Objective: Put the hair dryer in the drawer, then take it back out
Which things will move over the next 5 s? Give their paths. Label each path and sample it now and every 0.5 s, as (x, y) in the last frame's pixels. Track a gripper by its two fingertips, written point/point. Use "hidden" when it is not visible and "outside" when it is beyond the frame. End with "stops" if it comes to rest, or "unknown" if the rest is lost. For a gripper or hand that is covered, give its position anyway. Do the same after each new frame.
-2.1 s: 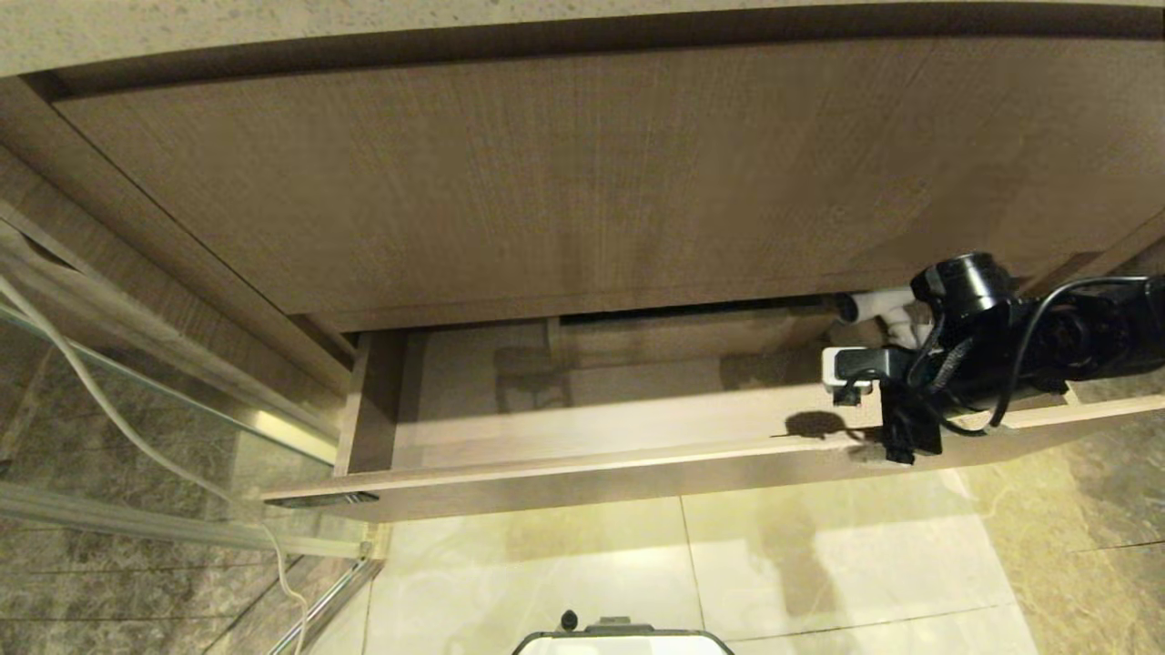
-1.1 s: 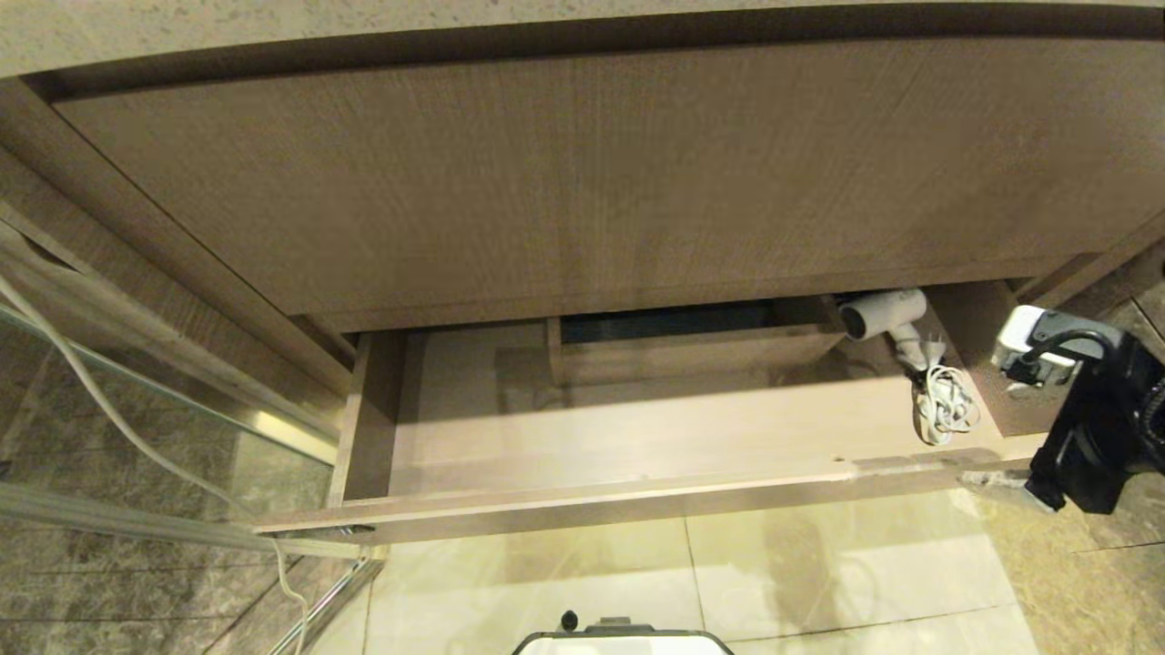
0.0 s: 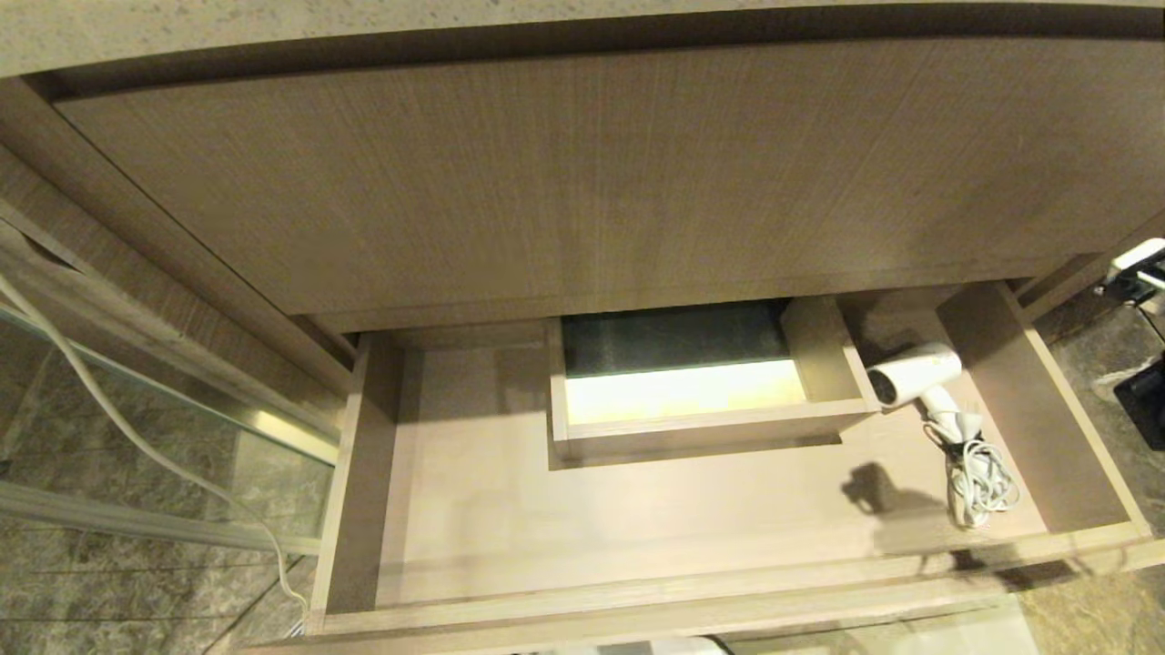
robot's right gripper: (1049, 411)/(1051, 409) (996, 434)/(1038, 418) (920, 446)/(976, 425) (930, 448)/(988, 418) (923, 449)/(983, 418) (920, 452)/(981, 421) (910, 456)/(970, 426) (903, 464)/(961, 435) (902, 470)/(961, 442) (895, 483)/(952, 456) (904, 480)/(936, 465)

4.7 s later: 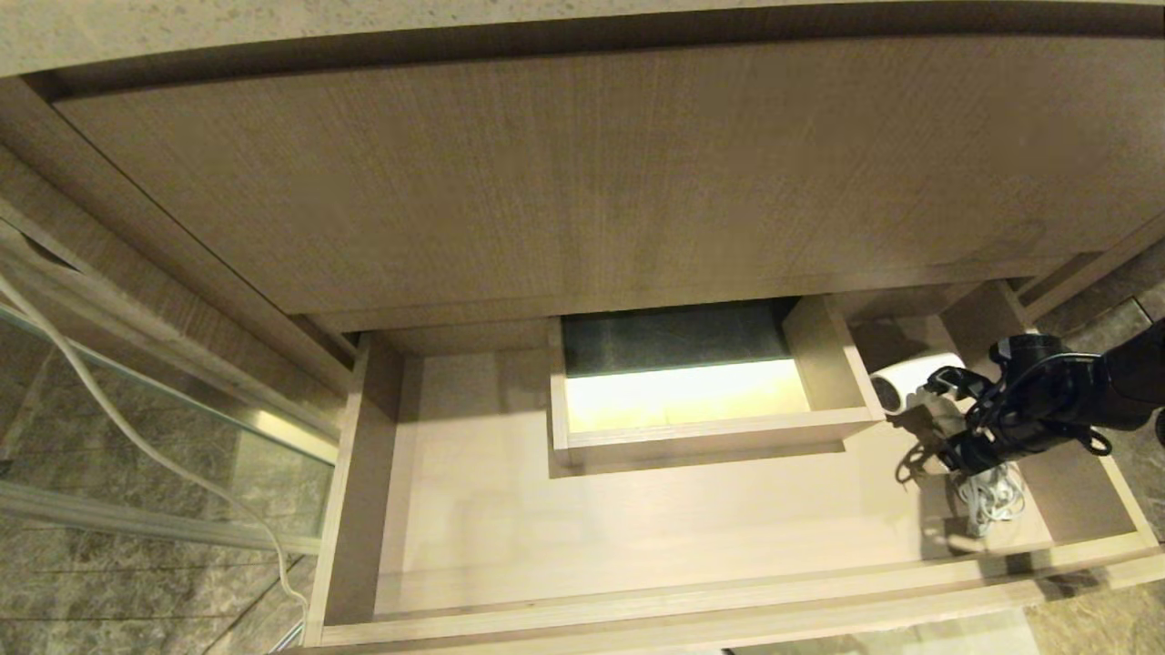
white hair dryer: (948, 429) (949, 429) (952, 420) (970, 413) (998, 406) (1021, 390) (1037, 370) (1053, 360) (1063, 362) (1072, 371) (1082, 379)
robot's right gripper: (893, 484)/(949, 457) (907, 476)/(933, 463) (916, 454)/(943, 441) (933, 439)/(961, 425) (964, 426)/(993, 413) (992, 416)/(1025, 402) (1031, 416)/(1069, 401) (1057, 426)/(1098, 409) (1080, 445)/(1124, 426) (1105, 474)/(1151, 451) (1122, 485)/outside

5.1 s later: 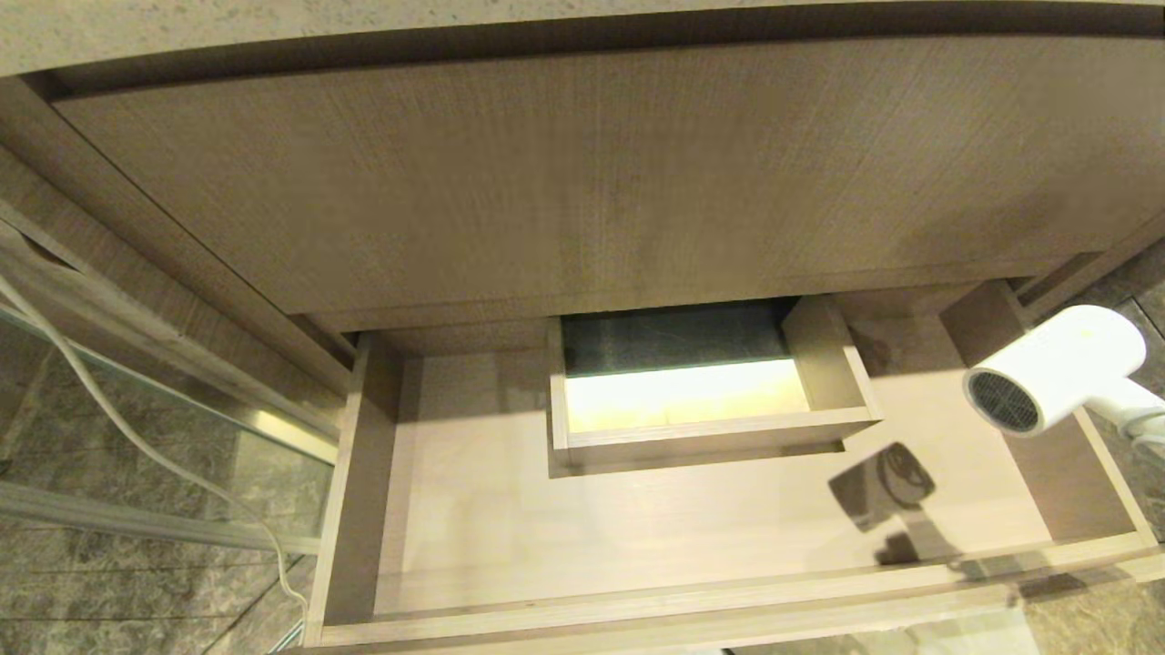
white hair dryer: (1083, 380) (1094, 365) (1099, 351) (1102, 357) (1107, 349) (1112, 336) (1117, 322) (1119, 287) (1118, 263) (1111, 266) (1118, 195)
wooden drawer: (708, 475) (708, 475) (708, 477) (701, 486) (696, 494) (690, 501) (685, 509) (684, 509) (685, 511) (687, 526) (694, 559)
robot's right gripper: (1124, 486)/outside (1142, 480)/outside (1151, 467)/outside (1157, 471)/outside (1163, 466)/outside outside outside outside outside outside outside

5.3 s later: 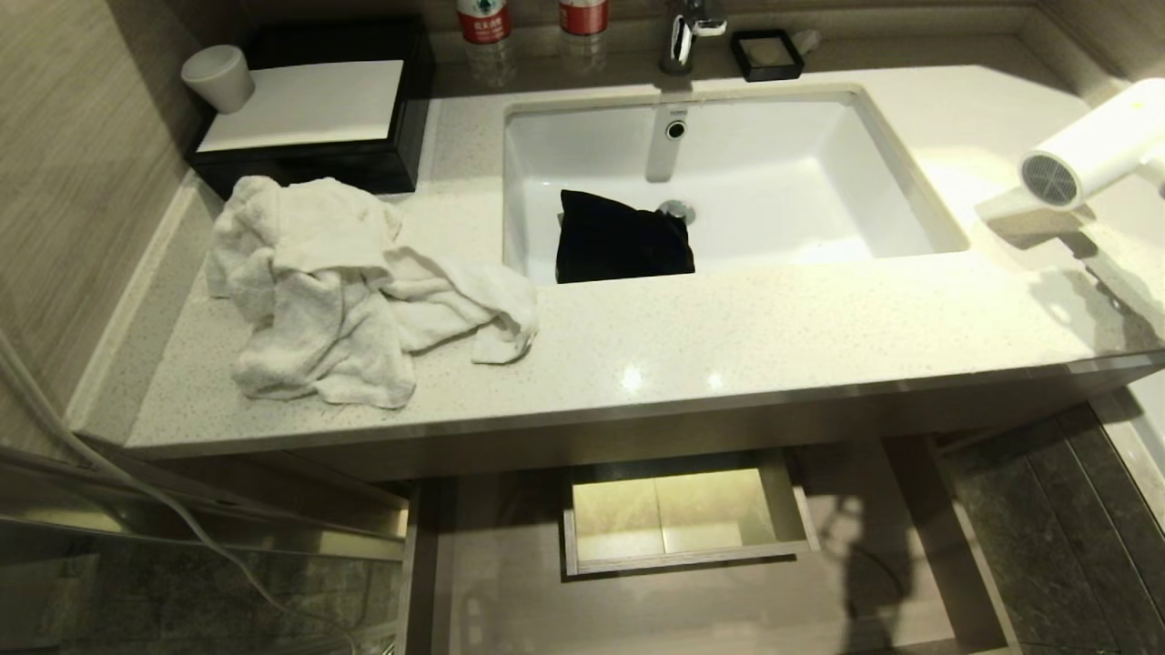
white hair dryer: (1121, 156) (1096, 169) (1071, 181) (1049, 190) (1040, 184) (1031, 178) (1025, 166) (994, 125) (994, 91) (1023, 54) (1117, 26)
wooden drawer: (697, 577) (697, 578) (697, 579) (697, 579) (696, 572) (694, 565) (692, 553) (686, 519) (686, 497) (688, 490) (694, 485)
robot's right gripper: outside (1058, 218)/(1088, 205) (1011, 237)/(1065, 212) (1060, 231)/(1146, 191) (1115, 276)/outside outside outside outside outside outside outside

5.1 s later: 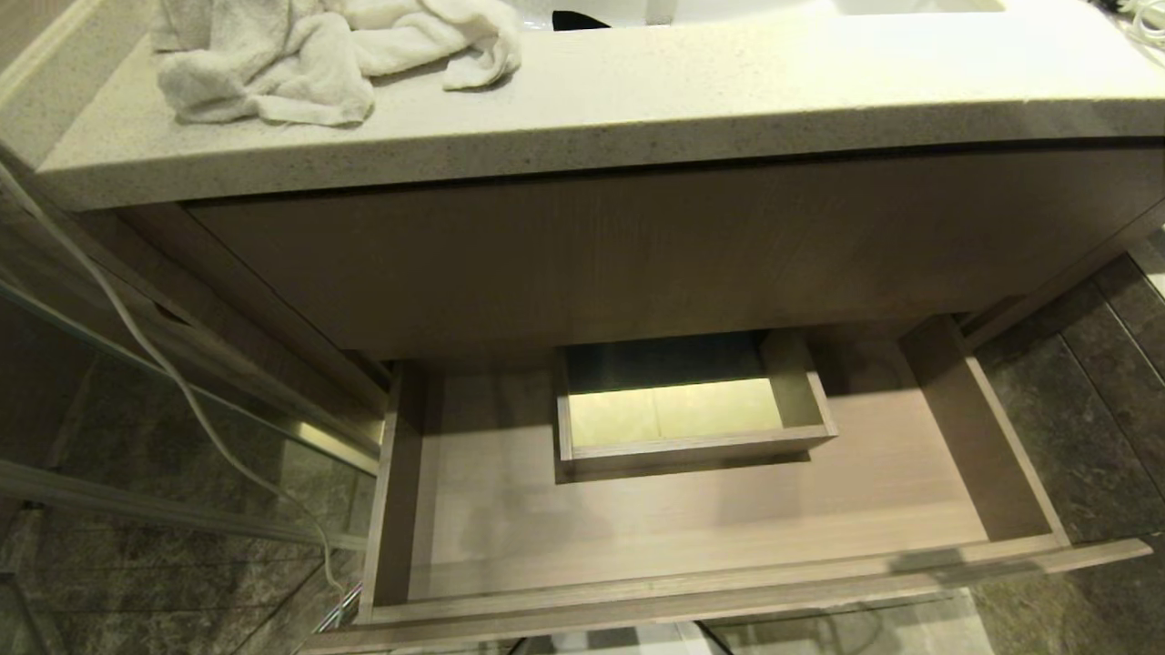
wooden drawer: (695, 484) (701, 473) (706, 469) (706, 473) (708, 474) (704, 464) (697, 445) (689, 426) (683, 392) (677, 355) (673, 333)
robot's right gripper: outside outside (1156, 390)/(1159, 389) (1110, 495)/(1112, 494) outside (1137, 647)/(1138, 646) (1093, 627)/(1094, 625) (1010, 531)/(1011, 530) (943, 400)/(944, 400) (947, 405)/(948, 405) (959, 411)/(960, 410)

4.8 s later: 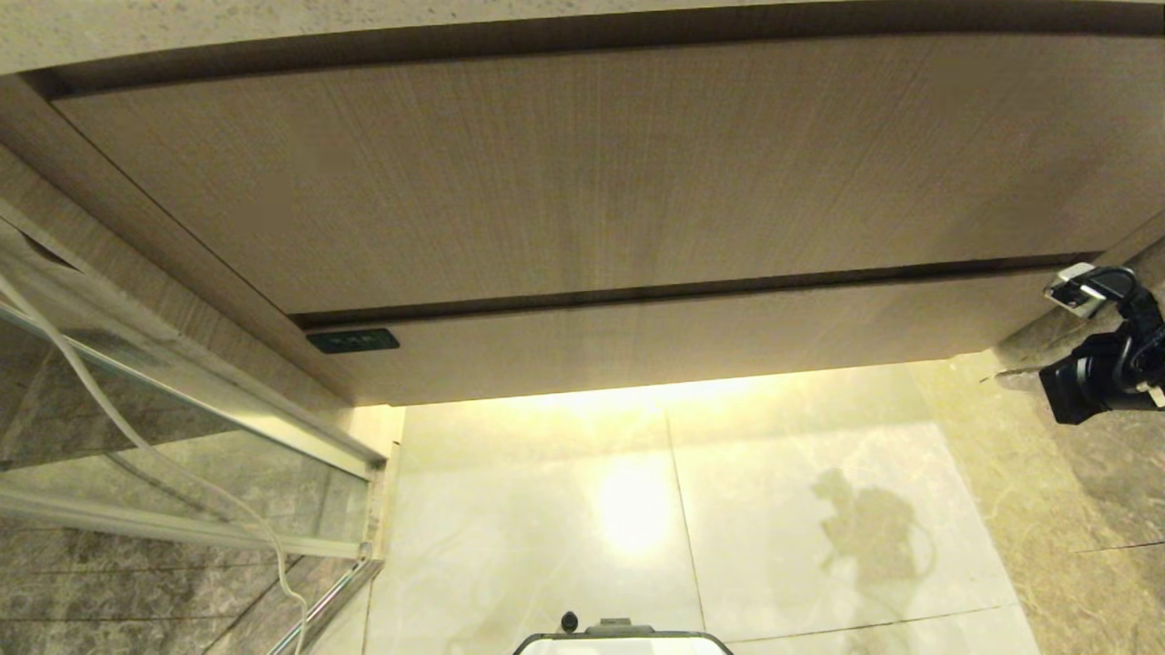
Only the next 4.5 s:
robot's right gripper: (955, 400)/(957, 400) (960, 452)/(962, 451) (1018, 615)/(1020, 614) outside outside outside outside outside stops

